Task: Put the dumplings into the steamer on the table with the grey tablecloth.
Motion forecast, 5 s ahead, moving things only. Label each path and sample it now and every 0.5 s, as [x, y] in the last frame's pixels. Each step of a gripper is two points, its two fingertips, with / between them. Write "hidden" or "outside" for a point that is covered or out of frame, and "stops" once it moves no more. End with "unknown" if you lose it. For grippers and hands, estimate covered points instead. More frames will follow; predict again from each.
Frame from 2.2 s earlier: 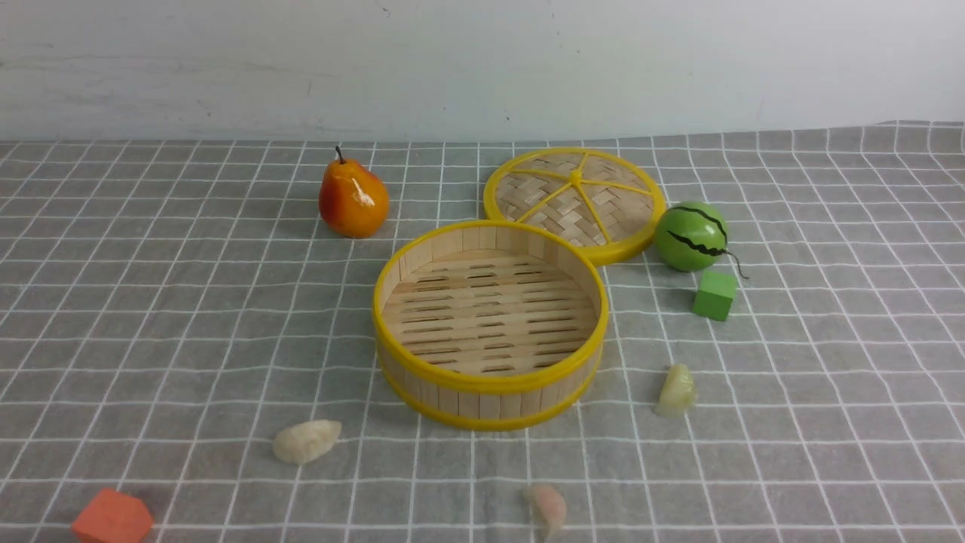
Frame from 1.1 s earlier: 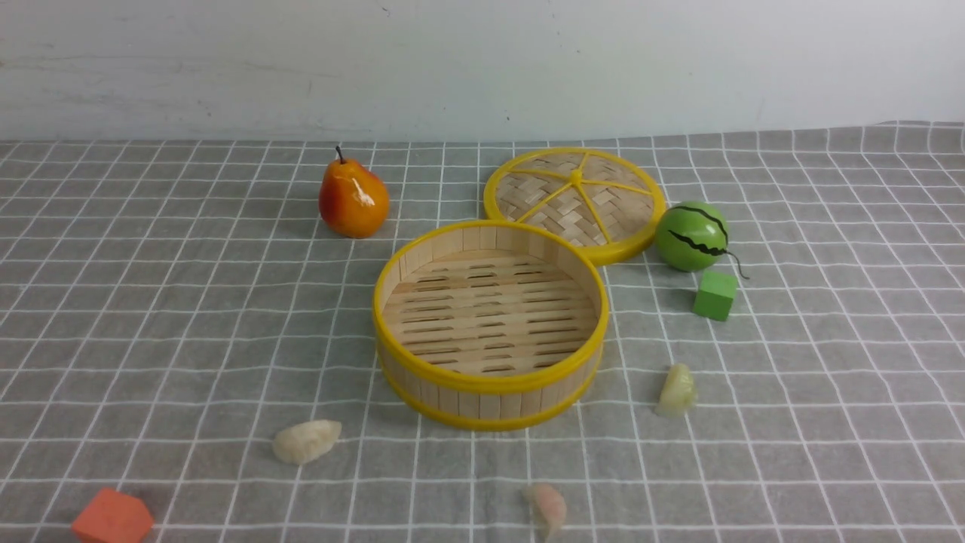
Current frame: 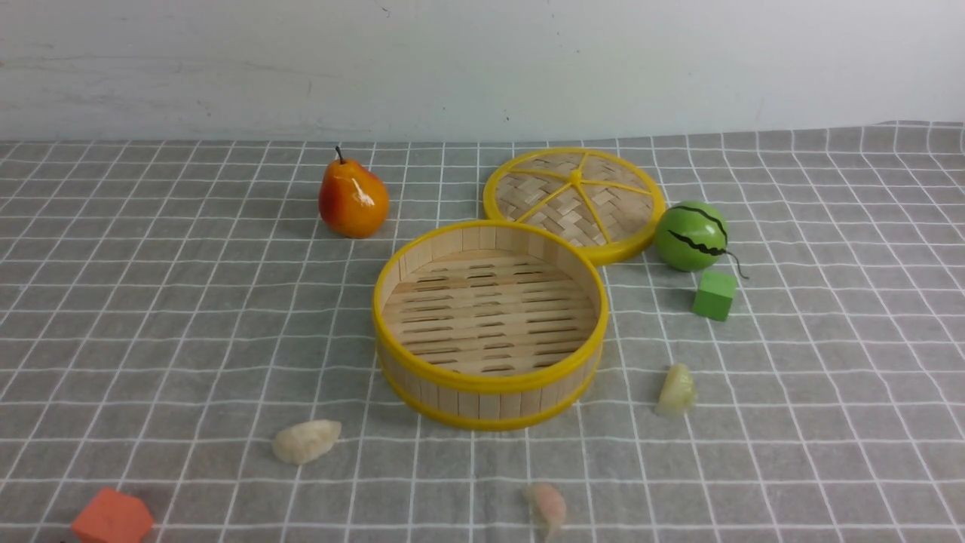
white dumpling: [306, 440] [306, 440] [306, 440] [306, 440] [304, 440] [302, 440] [443, 255] [441, 306] [445, 317] stops
robot's left gripper: outside outside/[89, 529] [46, 488]/[46, 488] [134, 427]/[146, 432] [277, 401]/[318, 442] [300, 429]/[325, 449] [435, 246]/[469, 255] [438, 311]/[467, 318] [403, 214]/[455, 226] [263, 166]/[263, 166] [86, 468]/[86, 468]
robot's right gripper: outside outside [933, 449]/[933, 449] outside outside [802, 541]/[804, 540] [795, 531]/[797, 529] outside/[819, 541] [726, 475]/[730, 472] [542, 499]/[591, 465] [519, 516]/[557, 490]

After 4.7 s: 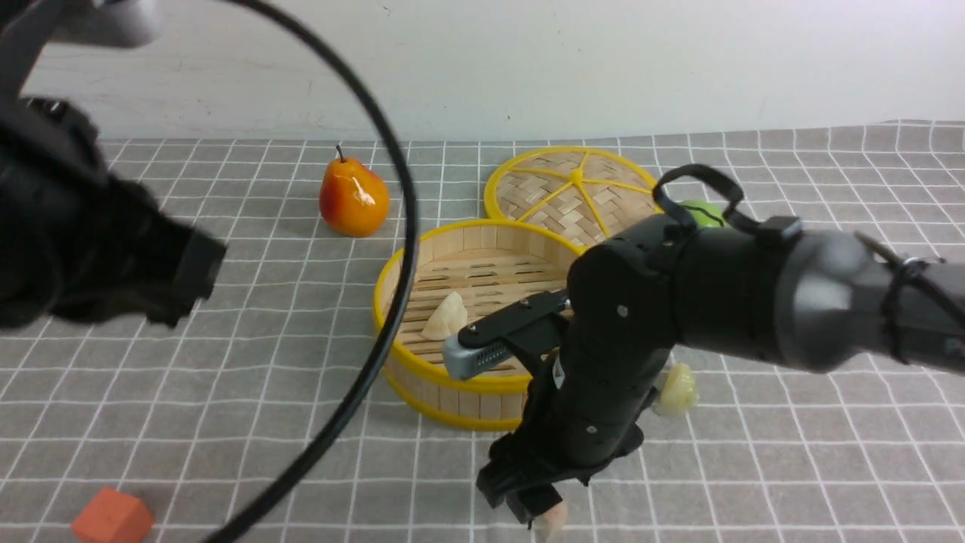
pink dumpling: [547, 507] [556, 503] [525, 330] [514, 313] stops
pale green dumpling: [677, 391] [677, 391] [677, 391] [677, 391] [678, 391] [679, 392] [680, 392] [692, 373] [535, 282] [545, 290] [550, 294]
robot's left gripper: [182, 293]/[182, 293] [50, 506]/[50, 506] [52, 517]/[52, 517] [54, 518]/[54, 518] [61, 524]/[61, 524] [64, 527]/[64, 527] [58, 538]/[59, 539] [56, 538]/[60, 539] [57, 533]/[63, 535] [57, 541]/outside outside
robot's right gripper: [517, 507]/[570, 472] [531, 500]/[548, 488] [500, 286]/[519, 279] [496, 313]/[522, 305] [548, 244]/[598, 221] [702, 357]/[760, 349] [655, 378]/[706, 378] [669, 370]/[697, 366] [517, 276]/[542, 265] [537, 299]/[568, 287] [543, 179]/[562, 172]

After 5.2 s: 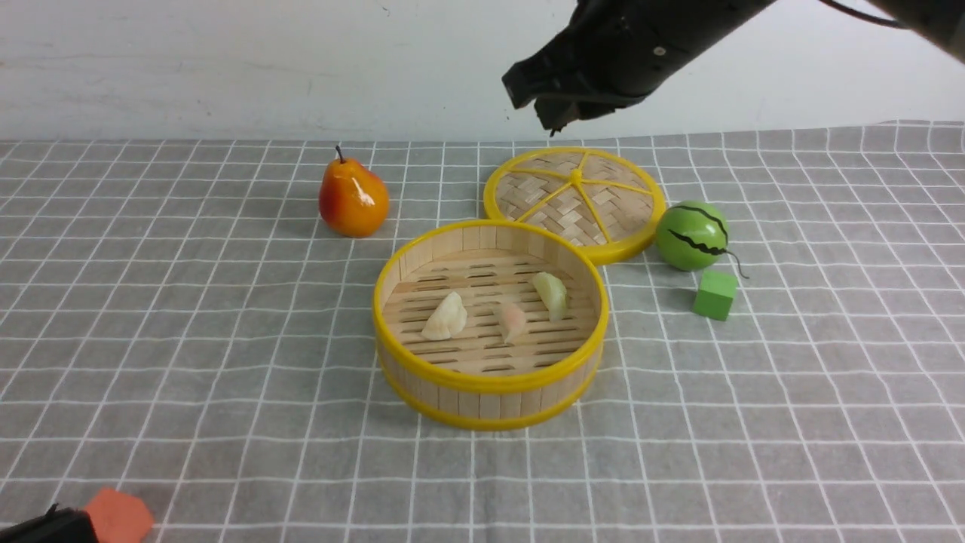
robot's left gripper: outside [100, 503]/[107, 505] [99, 502]/[108, 506] [98, 502]/[109, 506] [98, 502]/[110, 506] [98, 502]/[110, 507] [97, 502]/[112, 507] [96, 501]/[112, 507] [99, 505]/[112, 510] outside outside
robot's right gripper: [546, 112]/[551, 111] [685, 144]/[686, 143] [856, 162]/[858, 162] [881, 159]/[884, 158] [936, 339]/[936, 339] outside outside stops

